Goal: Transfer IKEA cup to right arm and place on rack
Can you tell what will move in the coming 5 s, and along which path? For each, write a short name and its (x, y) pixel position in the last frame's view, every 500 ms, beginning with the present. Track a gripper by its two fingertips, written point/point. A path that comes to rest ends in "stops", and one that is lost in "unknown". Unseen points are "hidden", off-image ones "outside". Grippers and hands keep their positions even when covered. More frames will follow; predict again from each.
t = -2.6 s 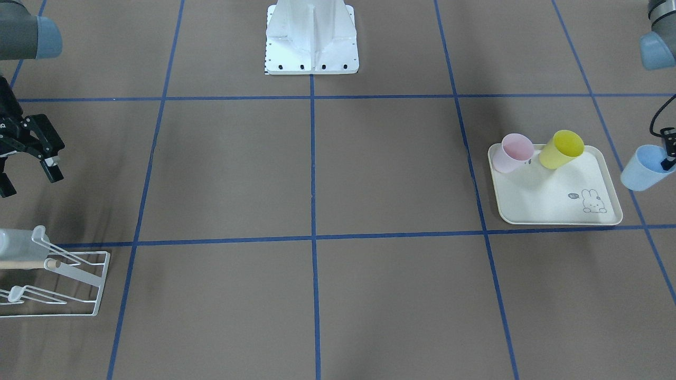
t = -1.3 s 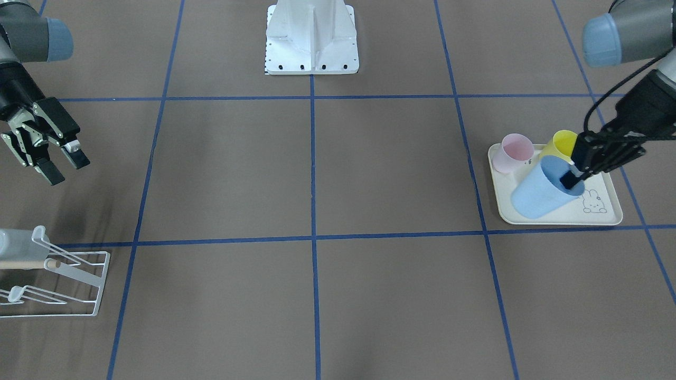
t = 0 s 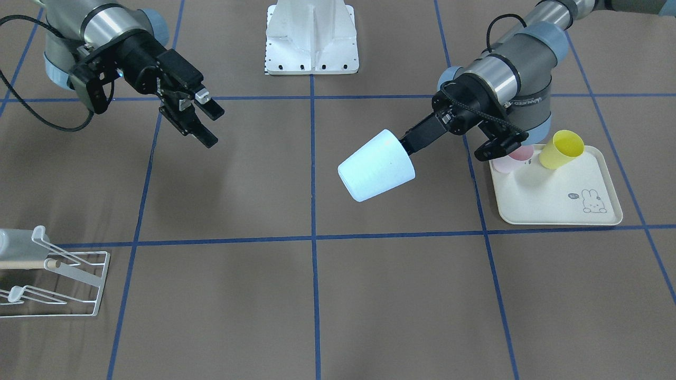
light blue cup: (377, 166) (348, 154) (323, 145) (297, 137) (275, 129) (262, 122) (252, 115) (244, 125) (196, 164) (156, 196) hidden
robot's left gripper: (379, 166)/(379, 166) (350, 154)/(351, 154) (316, 149)/(317, 149) (291, 137)/(292, 137) (272, 124)/(272, 124) (264, 119)/(264, 119) (256, 114)/(257, 114) (256, 114)/(260, 114) (269, 118)/(277, 110) (340, 157)/(346, 142) (439, 196)/(440, 177)
robot's right gripper: (221, 119)/(214, 145) (250, 106)/(245, 134) (259, 107)/(255, 135) (257, 109)/(254, 137) (256, 114)/(253, 141) (256, 115)/(253, 141) (256, 115)/(253, 141) (253, 127)/(251, 146) (211, 154)/(211, 173) (142, 216)/(128, 227) (8, 266)/outside

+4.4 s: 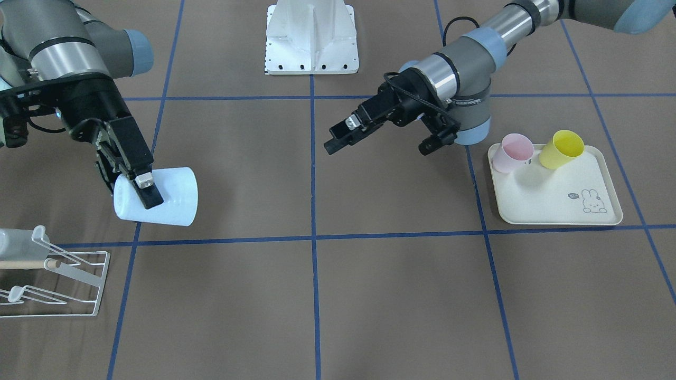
light blue cup: (156, 196) hidden hidden hidden hidden hidden hidden hidden (5, 306) stops
robot's left gripper: (323, 149)/(329, 135) (420, 190)/(423, 171) (535, 212)/(530, 189) (601, 213)/(588, 189) (608, 212)/(593, 189) (609, 212)/(594, 190) (609, 213)/(593, 190) (608, 213)/(592, 190) (608, 213)/(592, 190) (626, 212)/(607, 189) outside/(649, 178)
robot's right gripper: (158, 204)/(148, 218) (34, 258)/(3, 261) outside outside outside outside outside outside outside outside outside

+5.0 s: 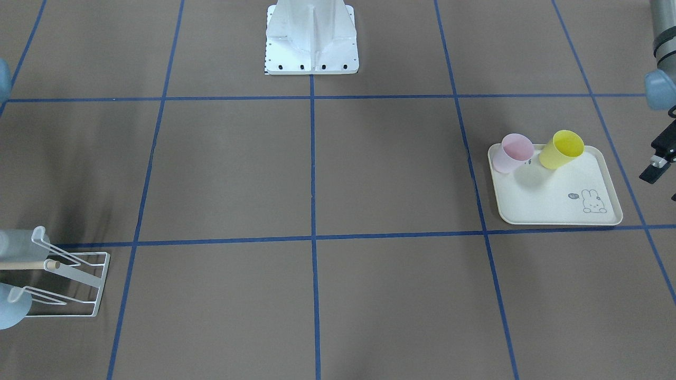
robot's left gripper: outside/(649, 179) (665, 166)/(629, 151) (619, 140)/(587, 126) (611, 135)/(577, 124) (611, 151)/(575, 139) (611, 156)/(574, 144) (611, 162)/(574, 150) (605, 165)/(577, 156) (603, 164)/(574, 155) (598, 161)/(570, 152) (586, 158)/(568, 151)
robot's right gripper: outside outside (2, 190)/outside (6, 189)/outside stops

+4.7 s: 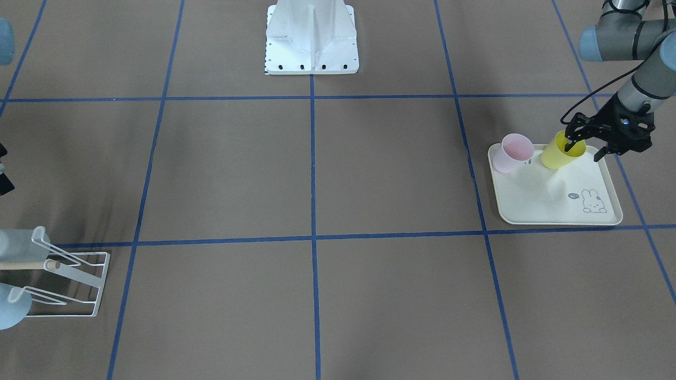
yellow cup: (562, 149) (562, 149) (567, 146) (577, 141) (586, 141) (593, 164) (600, 187) (574, 189) (519, 174) (446, 149) (353, 114)
robot's left gripper: (593, 159)/(566, 150) (584, 155)/(570, 151) (581, 152)/(572, 149) (578, 149)/(577, 149) (614, 140)/(613, 140) (651, 169)/(649, 169) (634, 187)/(632, 187) (592, 192)/(592, 192) (540, 174)/(540, 173) (440, 150)/(440, 150) (357, 117)/(358, 116)
robot's right gripper: (7, 193)/outside (7, 193)/outside (7, 194)/outside (7, 195)/outside (7, 195)/outside (10, 192)/outside (13, 190)/outside (46, 180)/(20, 193) (86, 161)/(76, 179) (125, 132)/(124, 160) (173, 103)/(176, 139)

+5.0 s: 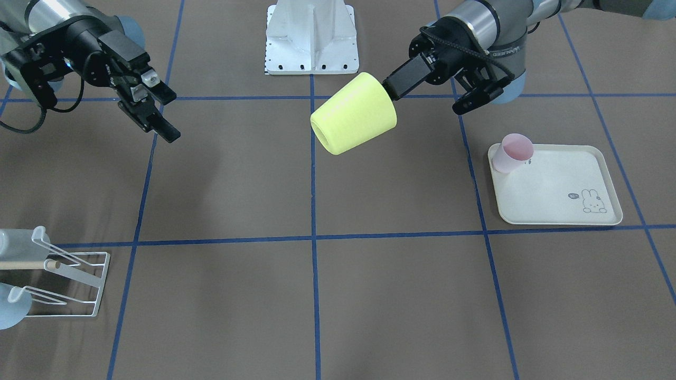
yellow cup: (354, 114) (324, 121) (295, 123) (268, 110) (250, 101) (242, 97) (234, 96) (226, 98) (228, 101) (230, 103) (207, 130)
robot's left gripper: (358, 117)/(358, 116) (323, 129)/(324, 128) (297, 122)/(298, 122) (269, 106)/(269, 106) (259, 103)/(259, 103) (249, 98)/(250, 97) (240, 93)/(241, 93) (234, 98)/(235, 97) (234, 100)/(235, 99) (234, 99)/(235, 98) (235, 94)/(246, 86)
robot's right gripper: (172, 103)/(176, 139) (201, 87)/(207, 126) (210, 79)/(218, 119) (214, 83)/(223, 123) (222, 85)/(230, 125) (222, 89)/(230, 128) (222, 89)/(230, 129) (222, 88)/(230, 128) (222, 90)/(231, 129) (224, 97)/(231, 130) (219, 107)/(225, 135)

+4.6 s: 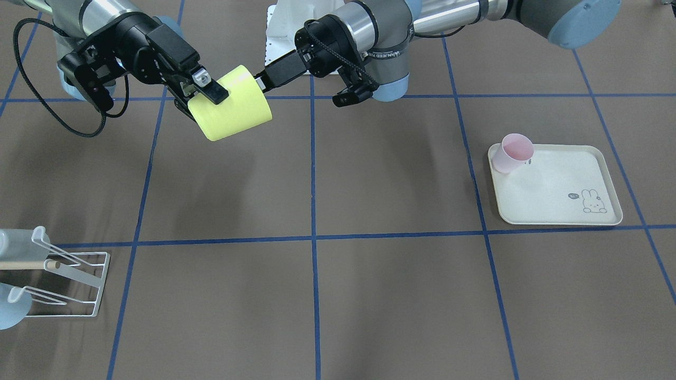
yellow cup: (230, 103) (204, 134) (177, 164) (149, 193) (102, 207) (56, 222) (15, 234) (21, 234) (27, 234) (49, 237) (57, 241)
robot's left gripper: (234, 98)/(236, 97) (235, 94)/(247, 85) (245, 92)/(255, 73) (283, 124)/(285, 101) (319, 142)/(308, 118) (338, 157)/(322, 136) (343, 160)/(327, 141) (343, 162)/(328, 143) (345, 164)/(330, 146) (350, 166)/(335, 150) (351, 166)/(336, 150)
robot's right gripper: (224, 98)/(231, 131) (217, 108)/(223, 136) (188, 151)/(188, 177) (99, 223)/(79, 235) (5, 254)/outside (6, 253)/outside (8, 239)/outside (31, 237)/outside (33, 243)/outside (36, 244)/outside (44, 242)/outside

